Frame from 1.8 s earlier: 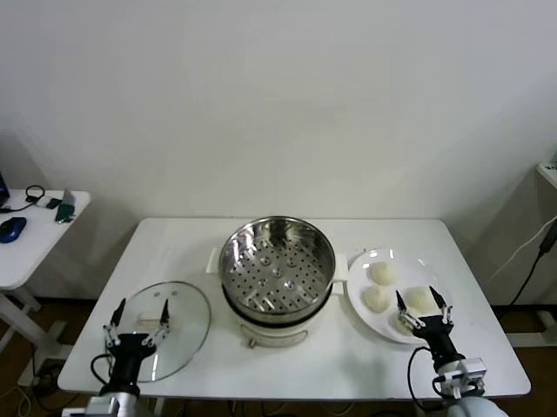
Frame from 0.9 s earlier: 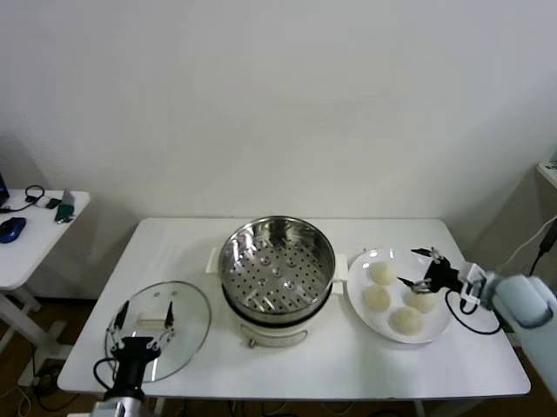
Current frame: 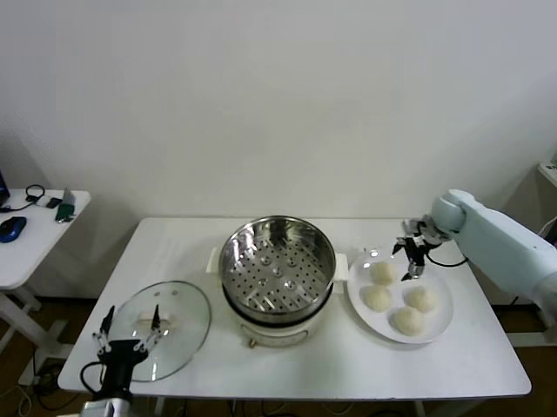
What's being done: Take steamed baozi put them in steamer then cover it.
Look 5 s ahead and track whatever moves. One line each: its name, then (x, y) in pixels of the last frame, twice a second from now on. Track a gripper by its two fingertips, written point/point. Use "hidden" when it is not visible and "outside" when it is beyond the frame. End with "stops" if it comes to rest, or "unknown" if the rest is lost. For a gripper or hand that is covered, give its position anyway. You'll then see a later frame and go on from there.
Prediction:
white baozi: (383, 273) (383, 273) (382, 273) (383, 268) (376, 240) (345, 212) (301, 222) (280, 246) (277, 252) stops
robot's left gripper: (113, 307)/(156, 305) (105, 308)/(148, 306) (98, 310)/(142, 307) (95, 313)/(139, 309) (87, 315)/(132, 310) (93, 315)/(138, 312) (93, 320)/(137, 317) (86, 323)/(131, 320) (84, 326)/(129, 323) (82, 326)/(128, 322) (87, 322)/(132, 319)
robot's right gripper: (392, 253)/(401, 280) (385, 258)/(395, 283) (382, 263)/(392, 286) (383, 261)/(392, 280) (372, 223)/(383, 241) (327, 189)/(348, 204) (282, 218)/(309, 224) (266, 246)/(292, 246) (263, 249)/(293, 248) (271, 234)/(303, 237) (325, 211)/(350, 234)

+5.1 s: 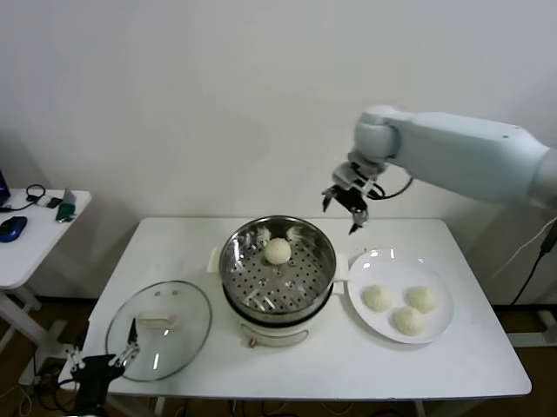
white baozi: (377, 298) (377, 298) (377, 298) (377, 298) (376, 292) (364, 254) (333, 239) (295, 253) (257, 267) (249, 274) (250, 278)
robot's left gripper: (87, 322)/(133, 318) (89, 323)/(134, 319) (84, 329)/(130, 324) (84, 331)/(130, 327) (80, 331)/(127, 326) (83, 327)/(130, 322) (92, 323)/(139, 320) stops
robot's right gripper: (340, 212)/(362, 238) (381, 251)/(392, 280) (383, 278)/(391, 306) (377, 284)/(384, 311) (376, 285)/(380, 306) (365, 238)/(368, 259) (315, 202)/(317, 224) (266, 226)/(269, 249) (251, 257)/(256, 281) (250, 264)/(257, 293) (267, 245)/(275, 274)

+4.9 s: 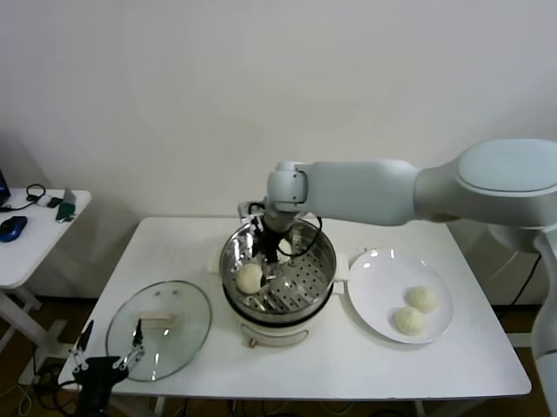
white baozi: (408, 321) (408, 321) (408, 321) (408, 321) (408, 321) (407, 319) (400, 295) (375, 238) (317, 247) (291, 278) (283, 293)
robot's left gripper: (91, 321)/(138, 319) (94, 321)/(141, 319) (95, 323)/(141, 321) (93, 328)/(140, 326) (92, 330)/(139, 328) (92, 331)/(139, 328) (93, 330)/(140, 328) (100, 327)/(146, 325) stops
robot's right gripper: (259, 252)/(267, 281) (322, 228)/(332, 258) (393, 260)/(405, 291) (410, 296)/(423, 327) (406, 306)/(420, 336) (405, 307)/(416, 332) (397, 284)/(411, 307) (360, 227)/(384, 245) (300, 245)/(329, 253) (270, 282)/(299, 281) (268, 295)/(301, 291)

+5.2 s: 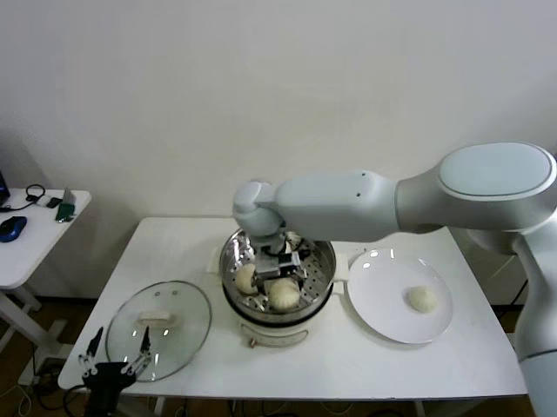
white baozi: (421, 299) (421, 299) (421, 299) (421, 299) (420, 297) (418, 293) (416, 289) (397, 263) (345, 223) (305, 229) (302, 259)
robot's left gripper: (101, 328)/(146, 327) (100, 325)/(145, 324) (102, 321)/(147, 320) (98, 325)/(144, 323) (96, 327)/(142, 325) (96, 329)/(141, 326) (98, 331)/(144, 328) (104, 330)/(149, 328) (111, 329)/(156, 328) (113, 325)/(158, 324) (112, 324)/(157, 323)
robot's right gripper: (267, 293)/(303, 289) (286, 252)/(321, 259) (353, 222)/(372, 248) (407, 259)/(420, 287) (420, 280)/(431, 309) (420, 285)/(431, 313) (418, 286)/(426, 309) (402, 253)/(405, 275) (340, 202)/(341, 224) (299, 225)/(302, 248) (307, 250)/(313, 273)

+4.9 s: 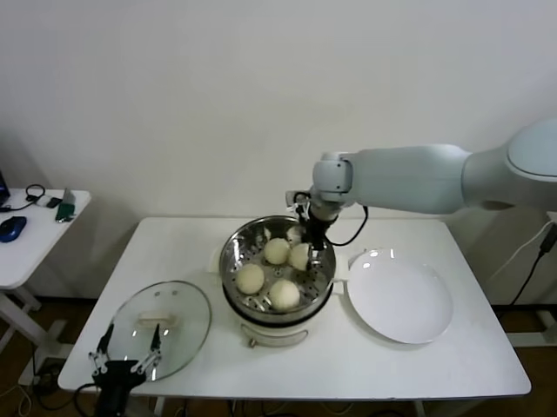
white baozi: (301, 257) (305, 268) stops
robot's left gripper: (112, 325)/(157, 324) (113, 322)/(157, 322) (110, 319)/(154, 318) (110, 311)/(155, 311) (116, 306)/(160, 309) (102, 303)/(148, 309) (117, 298)/(146, 318) (145, 305)/(155, 328) (150, 303)/(157, 325) (152, 292)/(159, 313) (155, 292)/(161, 309)
robot's right gripper: (306, 247)/(311, 271) (307, 250)/(314, 278) (305, 237)/(310, 266) (308, 198)/(306, 230) (338, 180)/(321, 207) (367, 188)/(340, 203) (414, 214)/(384, 220) (437, 240)/(406, 242) (447, 250)/(415, 252) (451, 257)/(419, 259) (450, 262)/(417, 265)

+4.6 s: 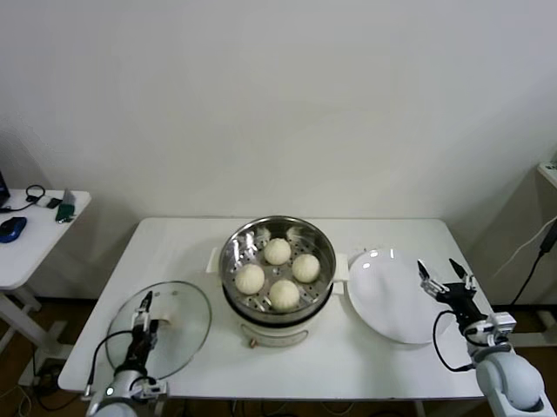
glass lid with white handle: (158, 331) (157, 330) (155, 329) (137, 315) (138, 289) (187, 262) (238, 253) (274, 258) (279, 264) stops
robot's left gripper: (153, 292)/(159, 313) (156, 293)/(161, 308) (159, 299)/(160, 302) (140, 286)/(141, 288) (120, 254)/(122, 256) (180, 225)/(181, 227) (237, 216)/(238, 218) (277, 223)/(278, 225) (283, 229)/(283, 231) stops
robot's right gripper: (451, 258)/(419, 260) (450, 262)/(417, 265) (449, 262)/(416, 265) (447, 260)/(415, 263) (441, 258)/(410, 262) (433, 261)/(402, 266) (434, 265)/(403, 270) (438, 267)/(406, 273) stops

